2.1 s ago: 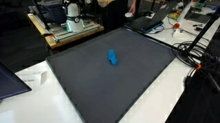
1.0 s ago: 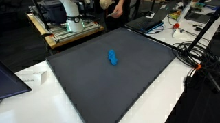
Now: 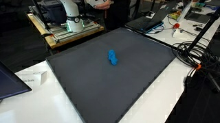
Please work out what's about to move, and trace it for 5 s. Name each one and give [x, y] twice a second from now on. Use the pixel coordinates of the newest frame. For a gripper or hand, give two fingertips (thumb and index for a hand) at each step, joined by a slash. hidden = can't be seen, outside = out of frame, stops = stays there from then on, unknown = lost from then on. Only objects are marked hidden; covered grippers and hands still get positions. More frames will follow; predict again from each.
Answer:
white dough scraper: [95, 2] [95, 2] [95, 2] [93, 1] [97, 1] [98, 1] [98, 1] [103, 1] [114, 3] [124, 7] [128, 23]
human hand: [100, 3]/[94, 6] [101, 4]/[94, 6] [100, 4]/[95, 9] [118, 11]/[118, 14] [125, 12]/[126, 15] [125, 8]/[126, 11] [125, 6]/[126, 8] [126, 5]/[127, 7] [129, 5]/[130, 8] [132, 5]/[133, 8] outside
gripper: [97, 0]/outside outside outside outside outside outside outside outside outside [123, 5]/[124, 4] [131, 20]/[132, 19]

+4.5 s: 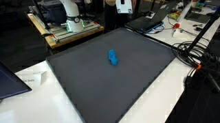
white dough scraper: [124, 6] [128, 22] [131, 37] [129, 43] [128, 47] [127, 50] [125, 51] [124, 50] [124, 48] [121, 48] [116, 50]
gripper: [123, 4]/[123, 3] [131, 18]/[132, 18] [130, 34]/[131, 34] [127, 43]/[128, 43] [128, 43]/[128, 43] [126, 50]/[127, 50] [125, 51]/[126, 51] [124, 48]/[125, 48] [125, 46]/[125, 46] [122, 45]/[123, 45] [116, 47]/[117, 47]

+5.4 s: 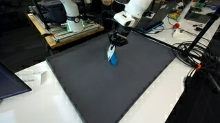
white dough scraper: [111, 52] [109, 52] [107, 51] [106, 50] [105, 50] [105, 46] [107, 41] [111, 39] [112, 44] [111, 45] [116, 44]
gripper: [111, 50]/[112, 50] [110, 49]/[110, 49] [108, 50]/[108, 50] [105, 48]/[106, 49] [106, 49]/[106, 49] [106, 46]/[106, 47] [108, 41]/[108, 41] [112, 39]/[112, 39] [113, 43]/[113, 44] [112, 43]/[113, 44] [117, 43]/[118, 43]

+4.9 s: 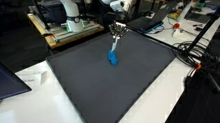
white dough scraper: [114, 44] [121, 44] [122, 44] [122, 43] [123, 41] [124, 38] [125, 36] [124, 40] [125, 45] [126, 51] [125, 54]
gripper: [116, 43]/[116, 43] [121, 43]/[122, 43] [124, 42]/[125, 42] [122, 42]/[122, 42] [124, 39]/[124, 39] [127, 34]/[128, 34] [125, 31]/[126, 31] [122, 37]/[122, 37] [123, 43]/[124, 42] [123, 49]/[123, 49] [122, 52]/[122, 52]

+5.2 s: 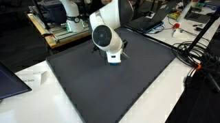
white dough scraper: [124, 54] [124, 53] [121, 53] [116, 49] [116, 45] [116, 40] [116, 37] [115, 38] [113, 39] stops
gripper: [121, 52]/[121, 51] [120, 52]/[121, 51] [116, 52]/[116, 51] [112, 48]/[112, 48] [110, 43]/[110, 43] [113, 38]/[113, 37] [113, 33]/[114, 33] [115, 32]/[115, 32] [112, 36]/[113, 36] stops

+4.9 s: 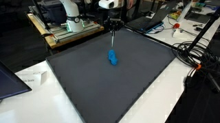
white dough scraper: [113, 39] [114, 38] [115, 39] [115, 44] [113, 48] [112, 51] [112, 53] [112, 55] [112, 56] stops
gripper: [113, 36]/[113, 36] [114, 35]/[115, 35] [116, 37]/[117, 37] [116, 41]/[116, 41] [114, 46]/[115, 46] [114, 48]/[114, 48] [114, 50]/[114, 50] [114, 51]/[114, 51] [113, 52]/[113, 52] stops

